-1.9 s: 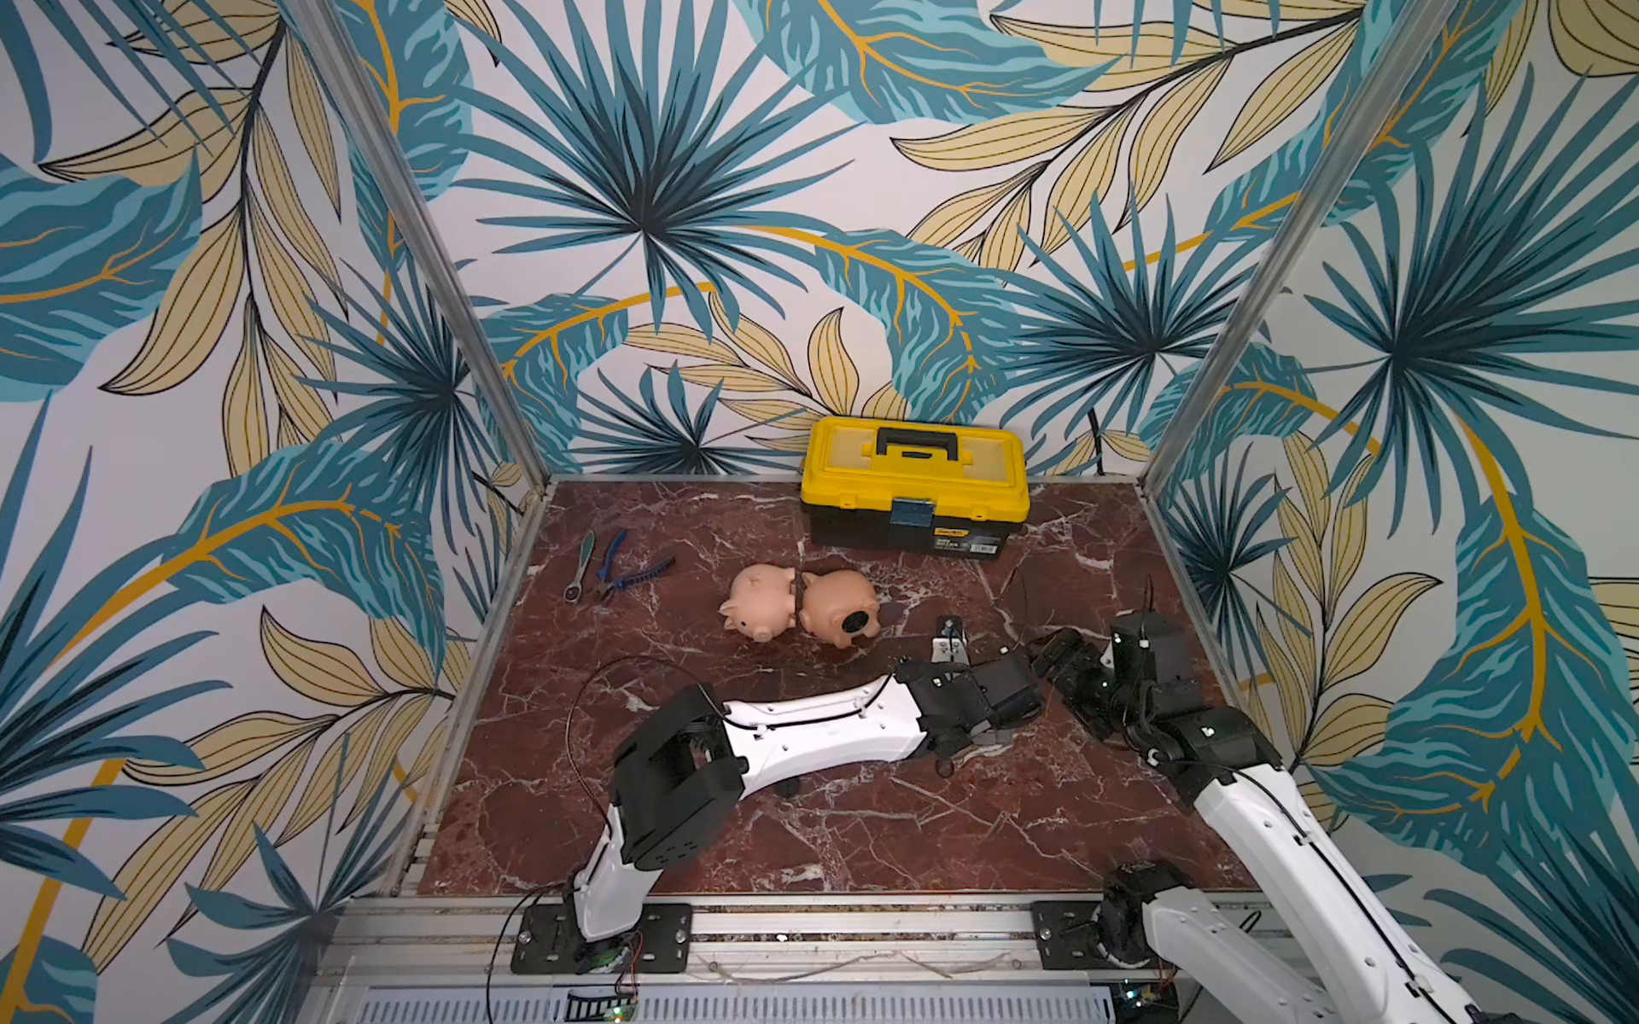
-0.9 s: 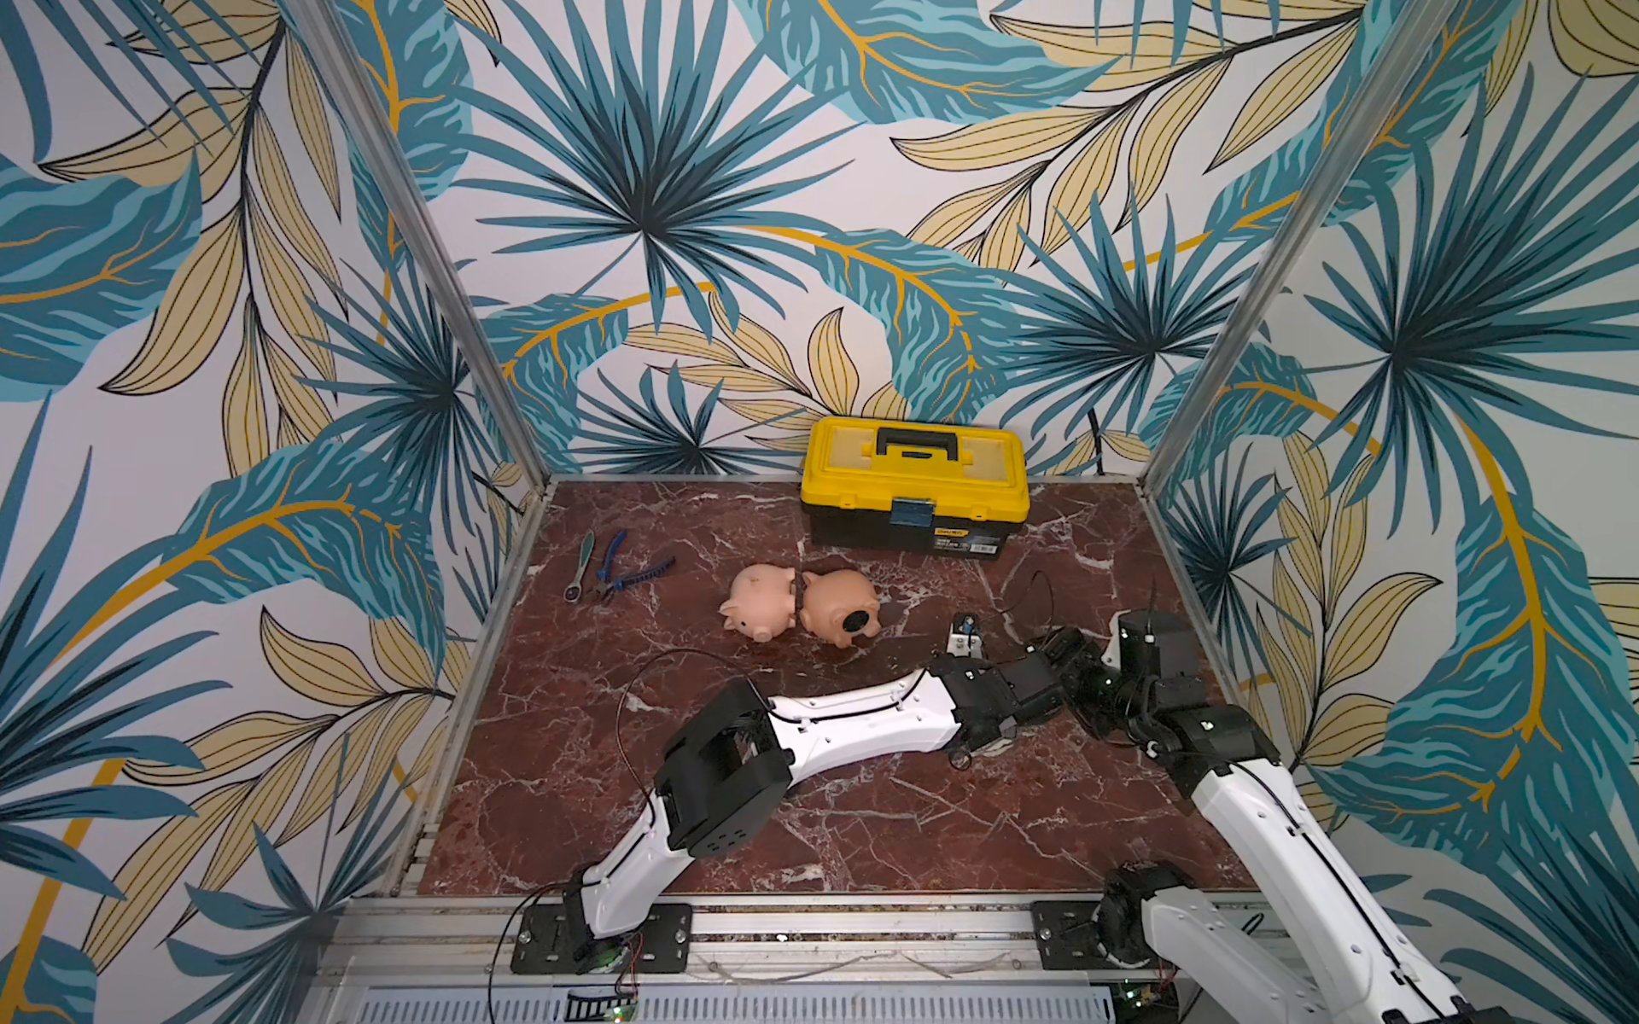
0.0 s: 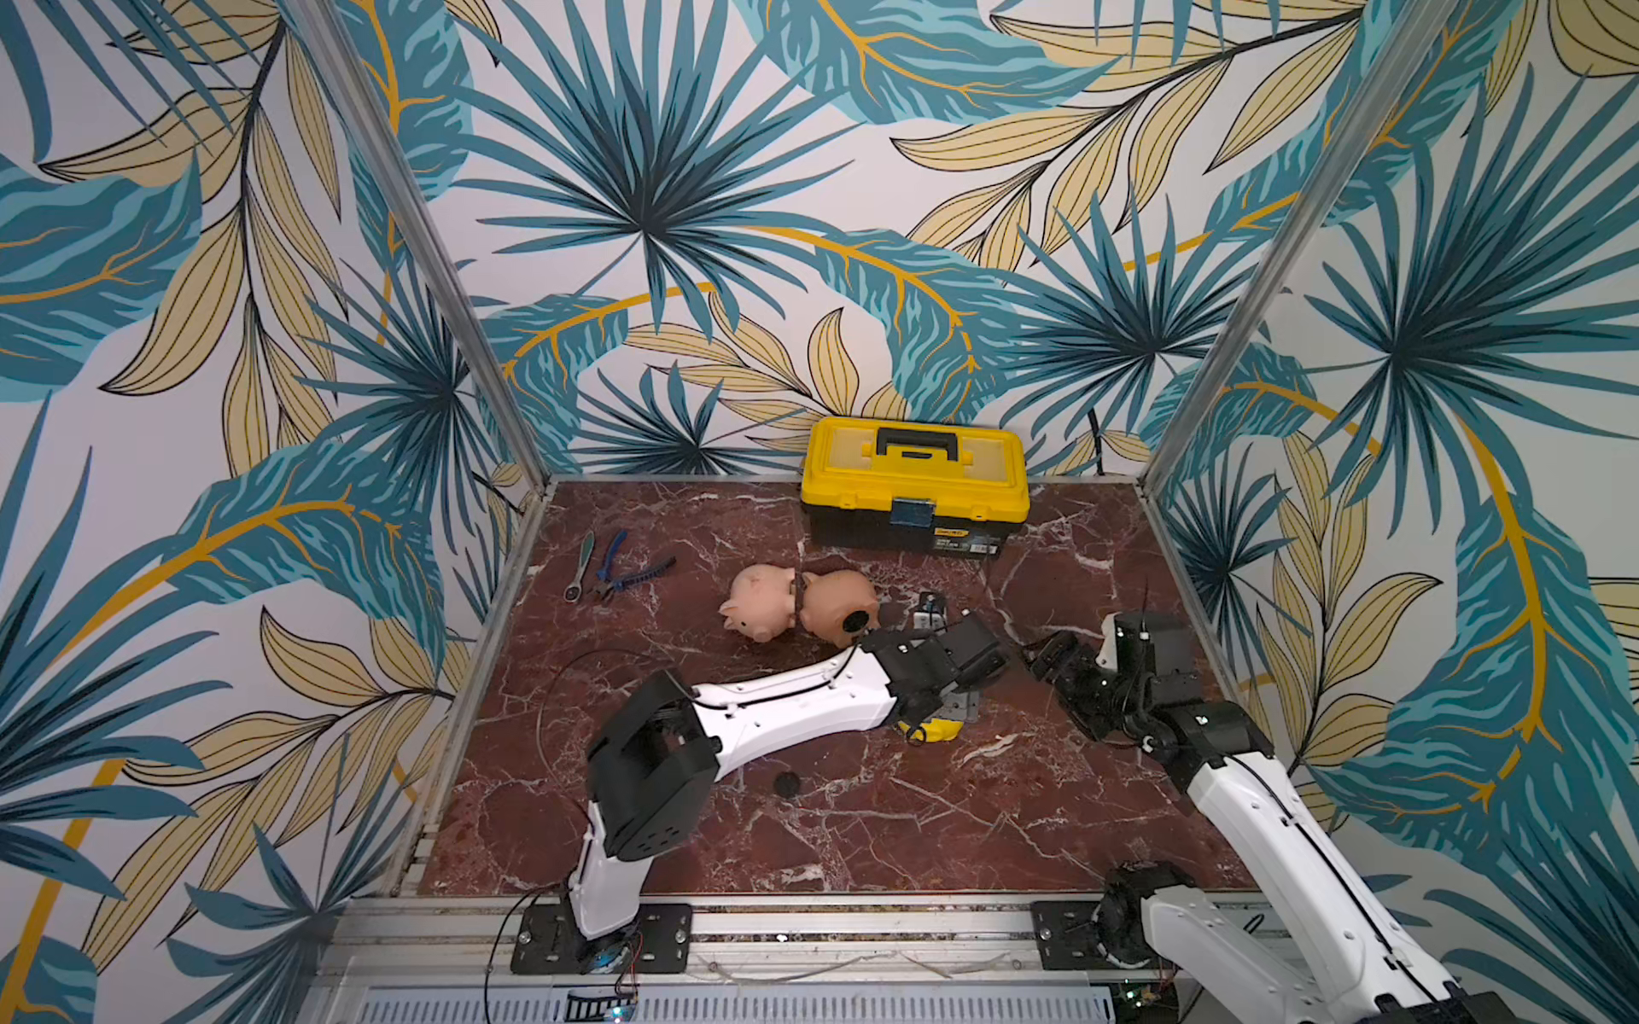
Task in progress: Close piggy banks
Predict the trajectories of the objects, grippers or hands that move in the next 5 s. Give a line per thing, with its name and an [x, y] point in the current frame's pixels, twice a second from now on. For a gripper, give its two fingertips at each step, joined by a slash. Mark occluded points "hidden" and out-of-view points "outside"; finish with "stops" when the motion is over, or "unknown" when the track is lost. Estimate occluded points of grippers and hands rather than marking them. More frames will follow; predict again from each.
yellow piggy bank: [932, 704] [915, 702] [893, 708] [869, 715] [861, 717] hidden hidden hidden hidden [860, 717] [860, 717]
robot's left gripper: [903, 683]/[961, 689] [879, 684]/[929, 682] [843, 696]/[883, 686] [832, 692]/[878, 680] [804, 682]/[852, 670] [672, 664]/[735, 640] [630, 678]/[697, 649] stops
robot's right gripper: [1021, 652]/[1055, 691] [1012, 662]/[1045, 698] [995, 671]/[1029, 701] [978, 677]/[1014, 703] [925, 682]/[962, 696] [803, 721]/[836, 720] [786, 757]/[808, 754] [779, 776]/[793, 774] [780, 787]/[791, 785] stops

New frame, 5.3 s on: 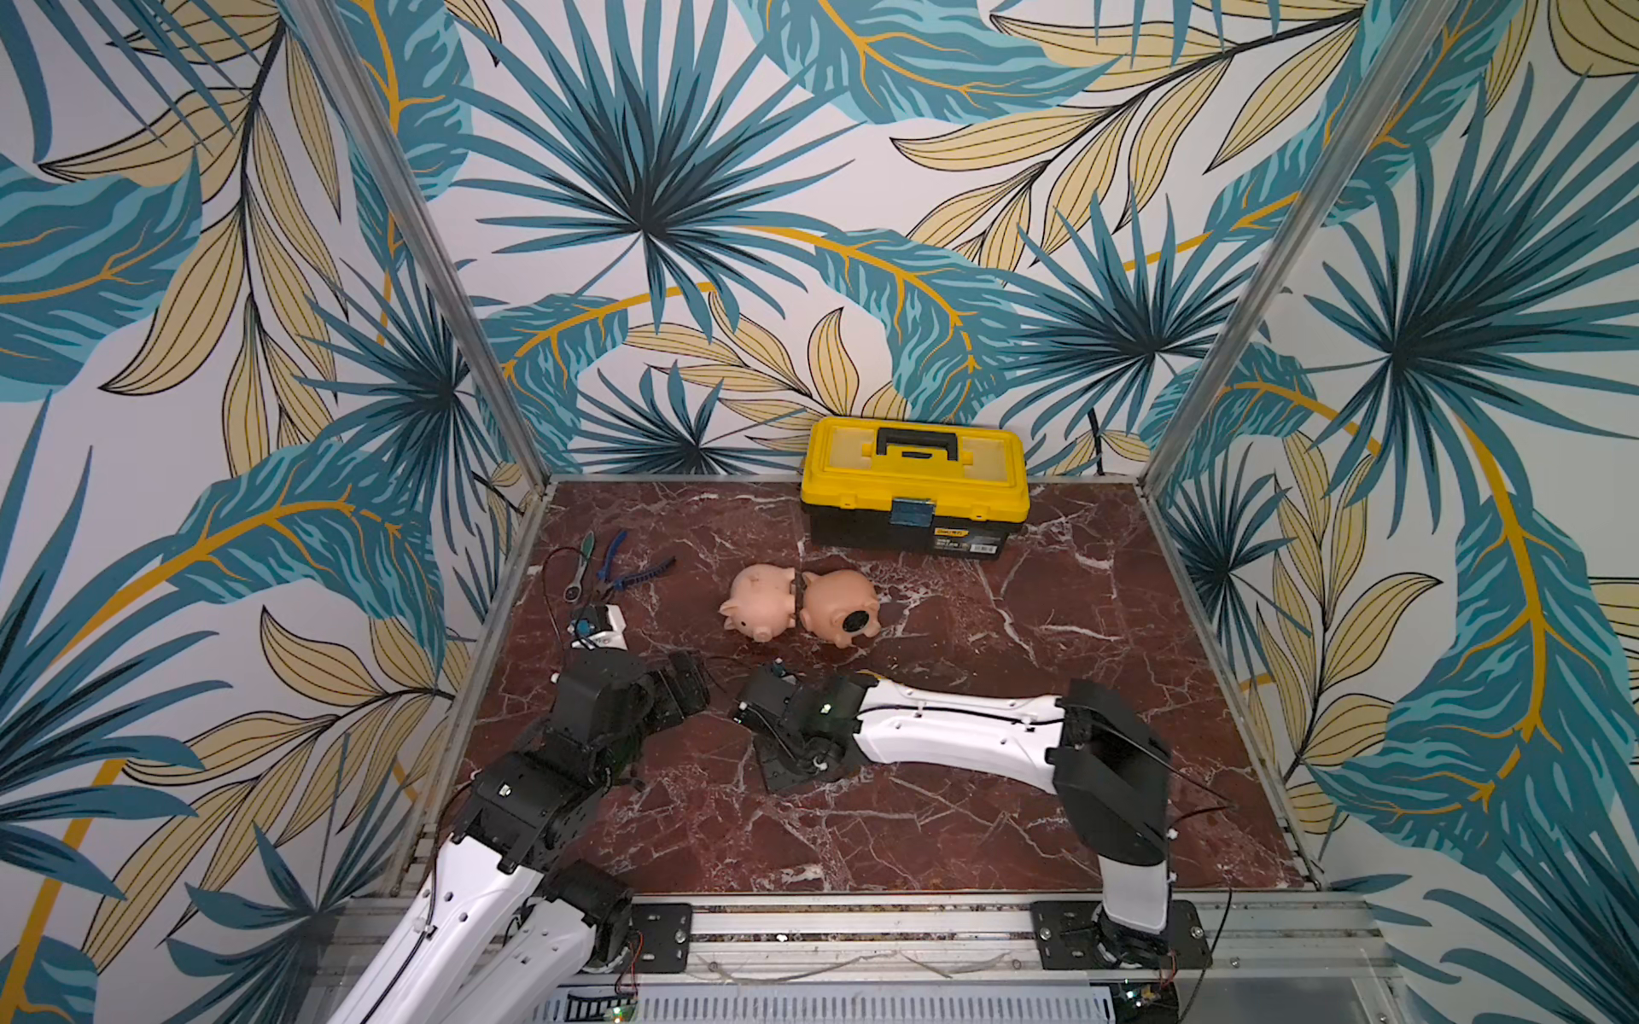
black round plug: hidden [843, 699] [935, 691] [936, 700] [937, 709] [927, 712] [917, 714] [908, 719] [903, 719] stops
robot's left gripper: [630, 679]/[698, 655] [710, 672]/[775, 665] [823, 673]/[887, 678] [833, 691]/[897, 700] [832, 698]/[893, 714] [834, 694]/[888, 715] [834, 693]/[886, 708] [834, 689]/[886, 701] stops
robot's right gripper: [782, 765]/[783, 765] [842, 699]/[842, 699] [932, 691]/[933, 691] [944, 713]/[944, 713] [936, 710]/[937, 710] [928, 713]/[929, 713] [917, 716]/[918, 716] [908, 721]/[909, 721] [908, 722]/[908, 721] [894, 717]/[895, 716] [891, 714]/[892, 714]

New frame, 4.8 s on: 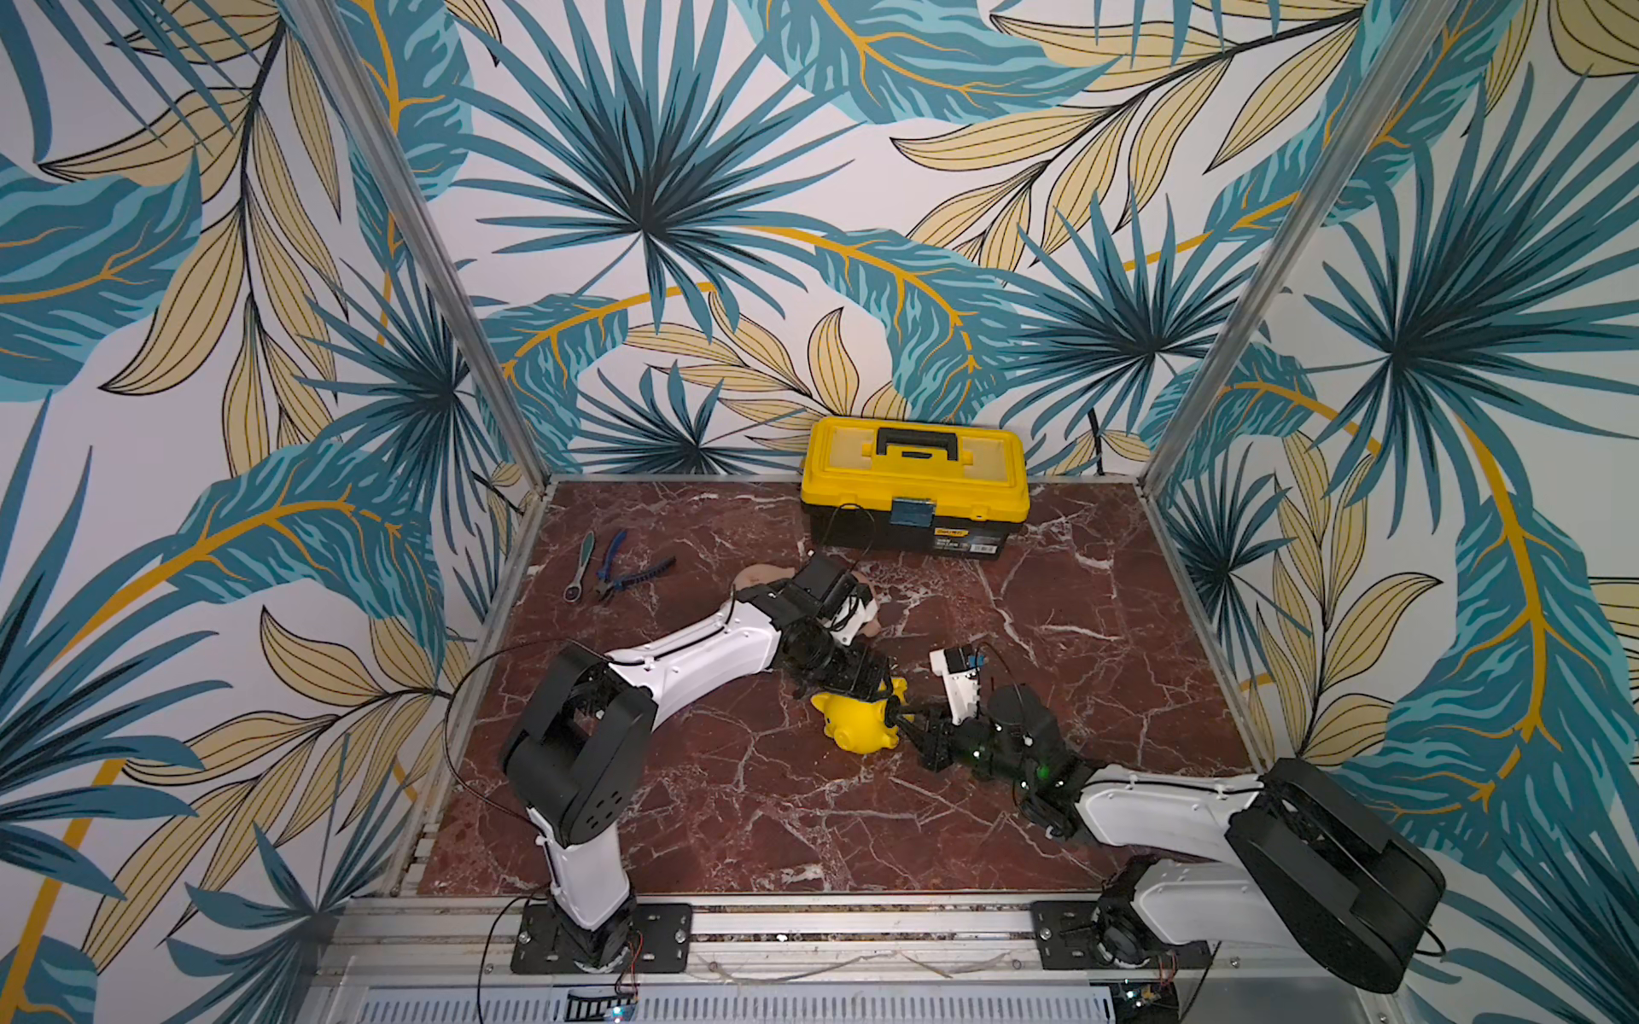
robot's right gripper: [890, 713]/[891, 713] [895, 715]/[896, 715] [895, 714]/[895, 714] [894, 713]/[894, 713] [890, 708]/[890, 708] [893, 705]/[894, 705] [898, 701]/[898, 702] [898, 695]/[898, 696] [898, 691]/[898, 692] [897, 688]/[897, 689] [916, 682]/[922, 701]

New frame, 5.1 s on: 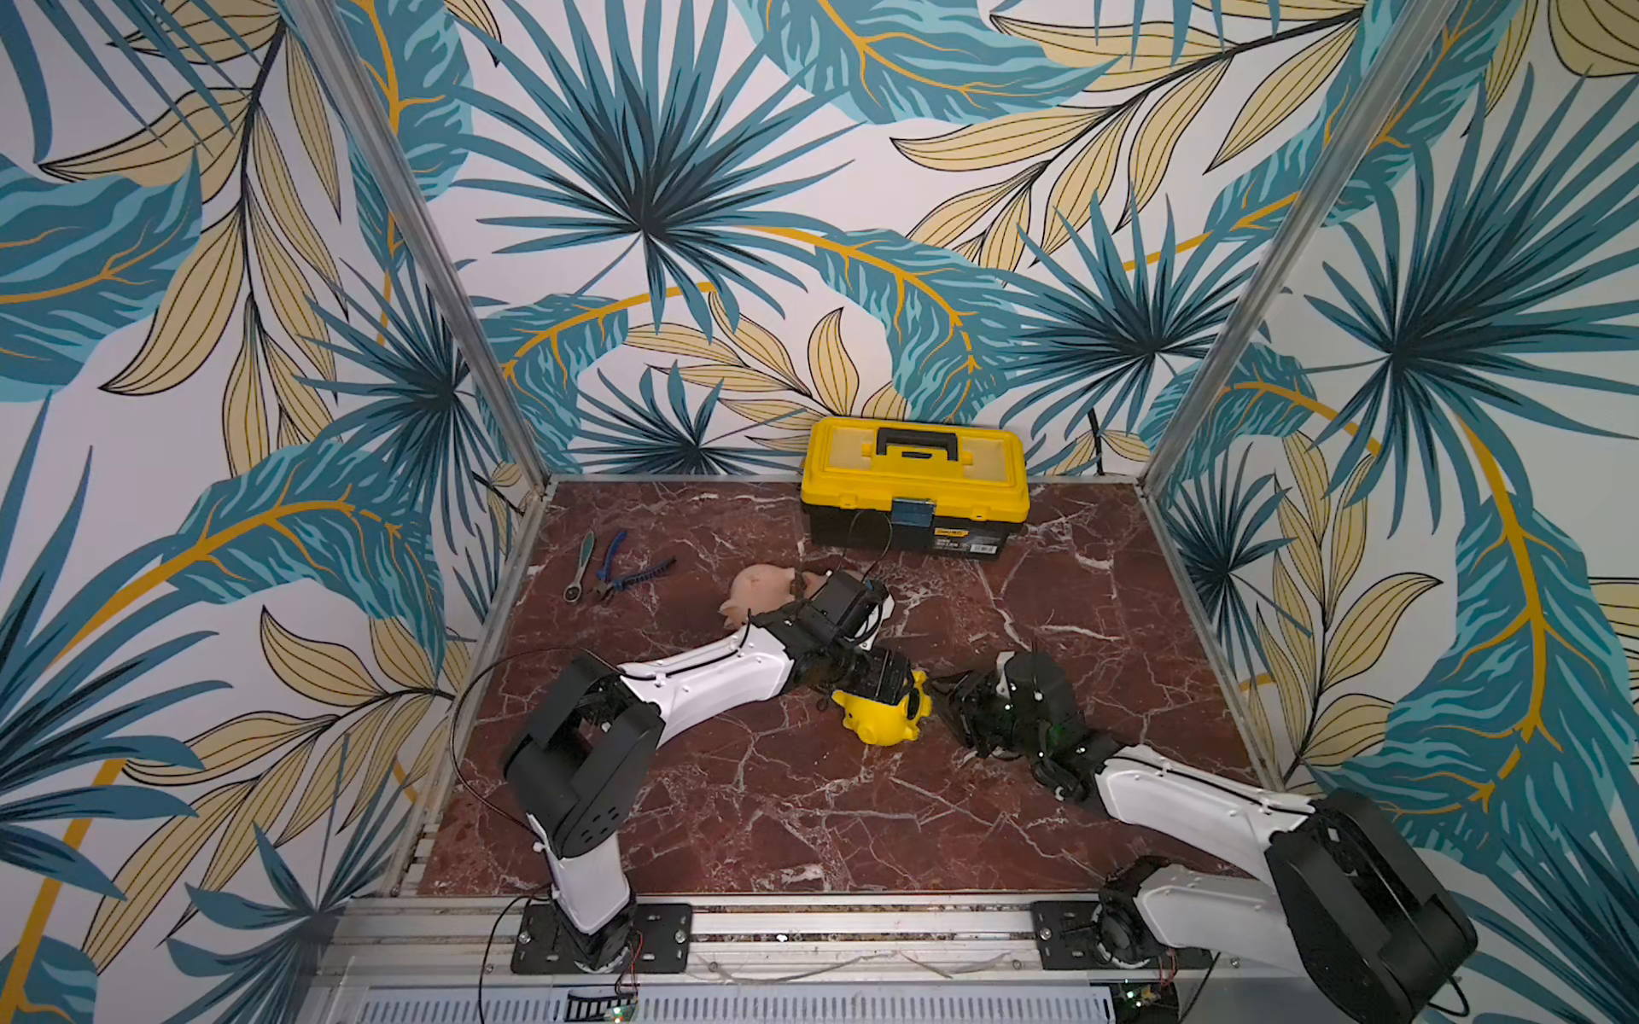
yellow piggy bank: [884, 701] [890, 711] [887, 719] [885, 723] [890, 721] [907, 696] [919, 643] hidden [919, 612] stops
robot's left gripper: [861, 673]/[911, 686] [867, 680]/[926, 692] [861, 682]/[924, 700] [855, 693]/[919, 726] [848, 725]/[906, 756] [872, 702]/[923, 726] [888, 647]/[938, 664] [897, 621]/[954, 639] [895, 567]/[961, 589] [739, 533]/[809, 542] [568, 615]/[637, 595]
robot's right gripper: [927, 683]/[934, 702] [973, 686]/[982, 705] [978, 695]/[989, 713] [979, 679]/[992, 696] [983, 679]/[996, 695] [998, 685]/[1013, 701] [1007, 687]/[1022, 703] [1009, 685]/[1026, 700] [1015, 667]/[1041, 685] [1036, 621]/[1091, 640] [1066, 601]/[1134, 622]

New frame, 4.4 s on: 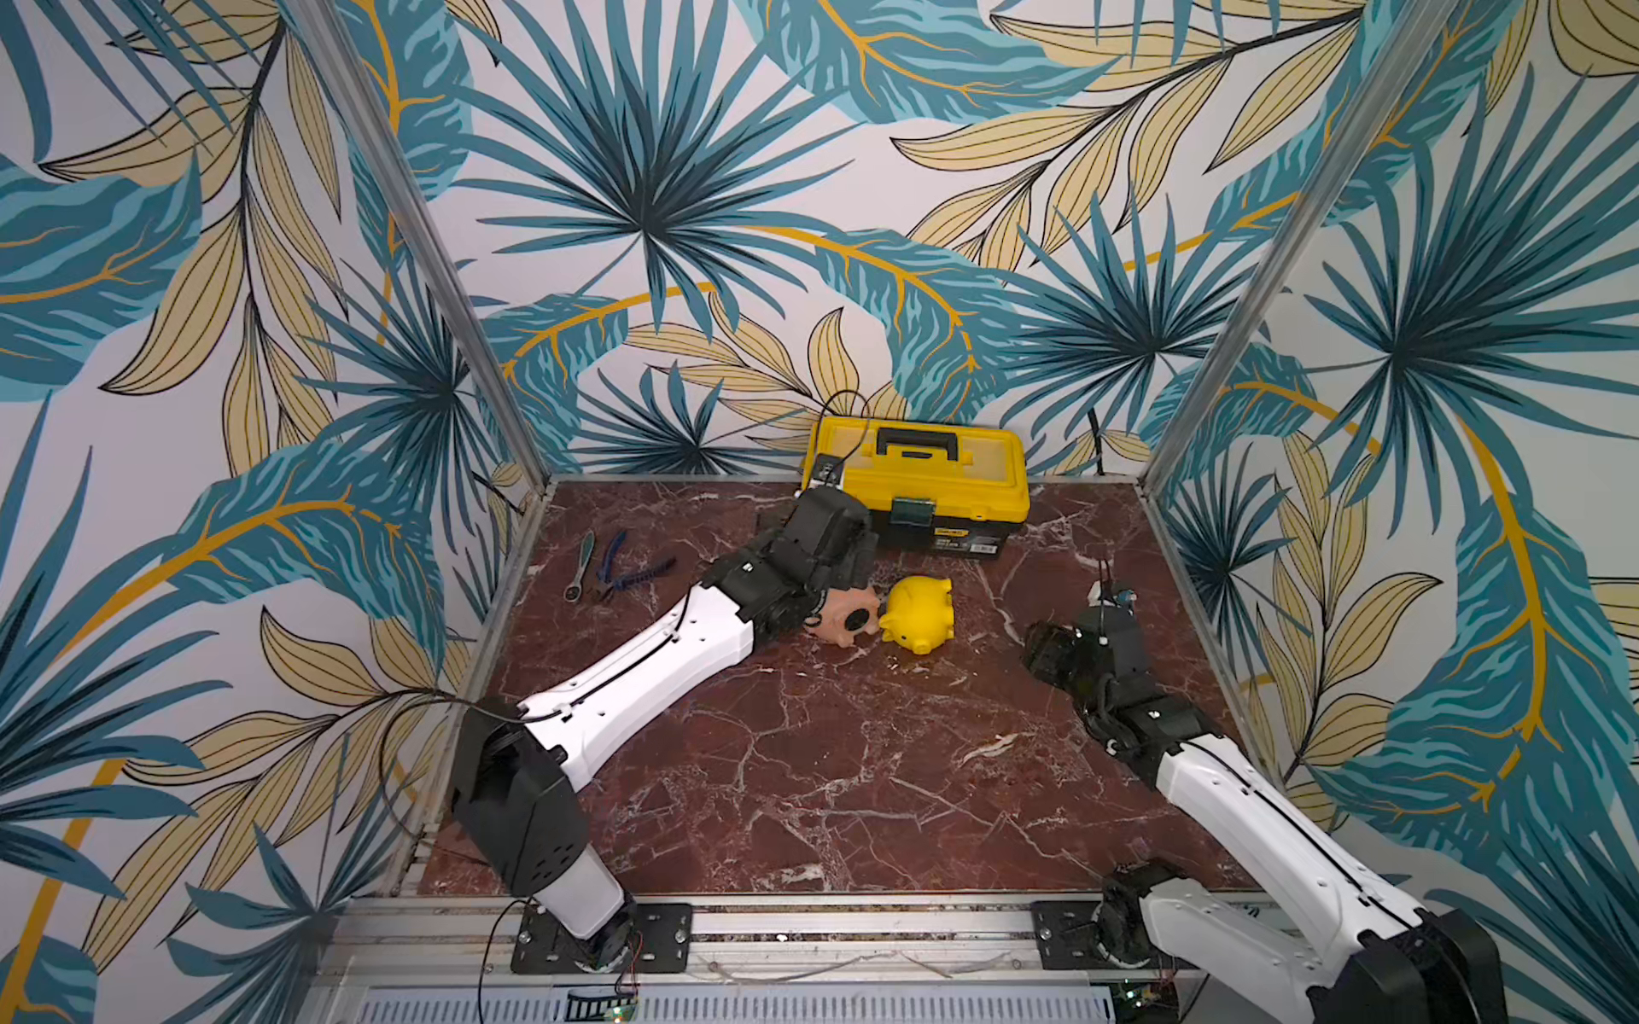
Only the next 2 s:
robot's left gripper: [783, 523]/[854, 537] [580, 605]/[650, 588] [579, 618]/[645, 603] [595, 613]/[661, 604] [593, 610]/[659, 601]
robot's right gripper: [1031, 629]/[1079, 649] [1059, 600]/[1127, 620] [1079, 609]/[1145, 631] [1059, 607]/[1122, 622] [1058, 606]/[1121, 621]

